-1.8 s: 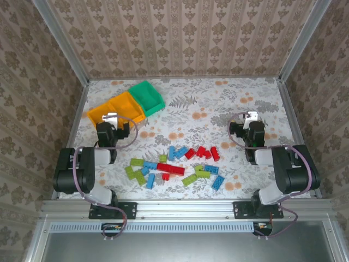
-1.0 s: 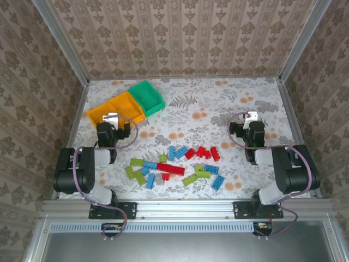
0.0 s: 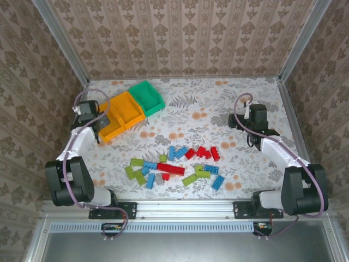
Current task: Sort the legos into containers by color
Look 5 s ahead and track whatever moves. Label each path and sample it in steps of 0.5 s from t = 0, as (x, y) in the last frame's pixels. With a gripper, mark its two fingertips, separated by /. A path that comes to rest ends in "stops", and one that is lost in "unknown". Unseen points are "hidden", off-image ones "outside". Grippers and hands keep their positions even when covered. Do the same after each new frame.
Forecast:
orange bin: (106, 121) (106, 121) (115, 117) (145, 114) (154, 114) (156, 115) stops
orange bin: (127, 110) (127, 110) (135, 106) (167, 110) (178, 113) (181, 114) (183, 115) stops
green bin: (147, 98) (147, 98) (154, 94) (191, 107) (203, 112) (205, 113) (208, 115) stops
robot's left gripper: (84, 129)/(100, 120) (90, 135)/(100, 128) (106, 125)/(108, 124) (133, 117)/(135, 116) (144, 117)/(146, 116) (148, 118)/(151, 118) (148, 119)/(152, 119) stops
robot's right gripper: (233, 117)/(250, 118) (234, 121)/(251, 123) (228, 134)/(244, 137) (220, 143)/(235, 143) (213, 156)/(226, 154) (212, 156)/(223, 154) (214, 158)/(222, 156) (214, 157)/(222, 155) (214, 155)/(222, 153) (215, 158)/(222, 156) (216, 156)/(220, 155)

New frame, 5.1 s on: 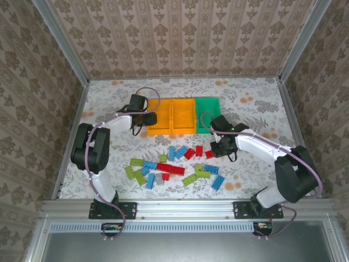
orange bin: (159, 116) (160, 117) (171, 120) stops
orange bin: (183, 116) (185, 116) (195, 117) stops
green bin: (208, 115) (210, 115) (220, 114) stops
long red lego brick: (216, 150) (214, 124) hidden hidden hidden hidden hidden hidden (224, 120) stops
small red lego brick: (209, 154) (209, 154) (209, 154) (209, 154) (209, 154) hidden hidden hidden hidden (217, 124) (217, 124)
robot's left gripper: (146, 120)/(154, 119) (145, 119)/(160, 119) (158, 122)/(174, 129) (154, 120)/(171, 127) (153, 118)/(171, 124) (151, 115)/(170, 120) (151, 116)/(169, 121) (151, 117)/(169, 122) (171, 125)/(186, 137) (170, 133)/(184, 145) (167, 141)/(180, 148)
robot's right gripper: (216, 153)/(220, 152) (212, 128)/(216, 128) (213, 124)/(218, 124) (215, 123)/(222, 124) (209, 131)/(222, 130) (206, 154)/(218, 151) (208, 155)/(214, 154) (221, 133)/(227, 133) (219, 117)/(225, 118) (215, 117)/(227, 119) (215, 117)/(228, 119)

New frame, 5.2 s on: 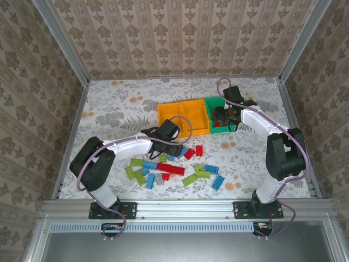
red lego brick: (199, 151) (199, 151) (199, 151) (199, 151) (199, 151) (199, 151) (199, 151) (199, 151) (199, 151) (205, 143) (214, 130)
blue lego brick: (172, 153) (172, 153) (172, 153) (171, 153) (170, 145) (170, 124) (170, 120) (170, 120) (171, 123) hidden hidden
robot's left gripper: (167, 145)/(178, 149) (170, 146)/(177, 148) (168, 147)/(177, 150) (170, 148)/(175, 149) (171, 145)/(175, 146) (169, 118)/(174, 118) (166, 114)/(171, 115) (164, 115)/(174, 115) (161, 116)/(175, 118) (160, 117)/(175, 118) (159, 119)/(174, 121)
robot's right gripper: (215, 117)/(228, 119) (216, 120)/(229, 122) (216, 121)/(229, 123) (216, 121)/(230, 124) (217, 123)/(230, 125) (218, 130)/(231, 131) (213, 137)/(226, 138) (199, 145)/(212, 146) (193, 148)/(206, 149) (196, 150)/(206, 150) (202, 146)/(208, 147)

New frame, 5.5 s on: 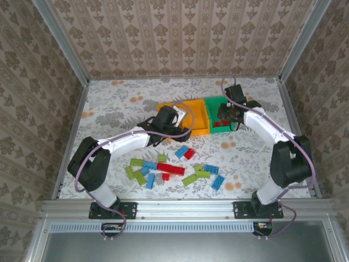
robot's left gripper: (174, 125)/(187, 132) (186, 142)/(195, 152) (189, 148)/(197, 157) (192, 150)/(197, 157) (191, 150)/(198, 158) (190, 150)/(196, 159) (190, 151)/(195, 159) (191, 152)/(194, 158) (204, 131)/(208, 136) (218, 106)/(223, 109) (215, 105)/(223, 107)
robot's right gripper: (221, 114)/(227, 115) (220, 113)/(228, 114) (218, 112)/(229, 114) (220, 109)/(232, 112) (226, 112)/(238, 115) (227, 114)/(239, 117) (228, 115)/(240, 118) (229, 116)/(241, 120) (232, 121)/(244, 126) (233, 135)/(244, 142) (219, 151)/(232, 156)

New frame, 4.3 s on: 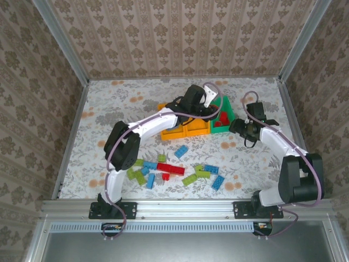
lime green lego brick: (203, 174) (203, 174) (203, 174) (203, 174) (203, 174) (202, 173) (201, 173) hidden hidden (198, 112) (195, 120)
small lime green lego brick: (198, 168) (198, 168) (198, 168) hidden hidden hidden hidden (196, 160) stops
robot's left gripper: (213, 109)/(217, 112) (218, 106)/(224, 108) (212, 105)/(224, 108) (191, 102)/(207, 107) (171, 109)/(188, 113) (168, 111)/(185, 114) (165, 113)/(181, 117) (158, 124)/(175, 130) (181, 150)/(192, 164) (193, 154)/(199, 170) (196, 157)/(199, 167)
robot's right gripper: (233, 129)/(244, 134) (224, 145)/(237, 151) (213, 157)/(228, 159) (200, 168)/(217, 170) (194, 172)/(211, 174) (194, 174)/(210, 175) (195, 168)/(207, 168) (200, 123)/(211, 125) (195, 109)/(205, 111) (192, 109)/(206, 112) (195, 104)/(212, 108)

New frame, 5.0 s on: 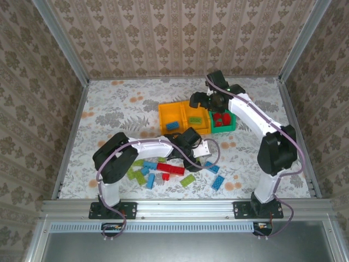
blue lego brick: (212, 167) (212, 167) (212, 167) (212, 167) (212, 167) (212, 167) hidden hidden hidden hidden (171, 117)
small lime green lego brick: (196, 160) (196, 151) hidden hidden hidden (193, 116) (193, 116) hidden (193, 116) stops
robot's left gripper: (196, 156)/(199, 167) (196, 151)/(198, 156) (200, 105)/(204, 109) (192, 109)/(198, 112) (181, 104)/(196, 107) (171, 103)/(186, 104) (163, 105)/(179, 106) (146, 120)/(164, 121) (144, 133)/(162, 137) (166, 140)/(180, 151) (175, 146)/(185, 157)
robot's right gripper: (194, 104)/(211, 108) (210, 126)/(229, 128) (215, 147)/(232, 143) (204, 163)/(218, 153) (205, 166)/(215, 157) (208, 174)/(215, 164) (205, 163)/(208, 158) (175, 125)/(180, 124) (171, 117)/(178, 117) (170, 116)/(182, 118) (204, 116)/(220, 121)

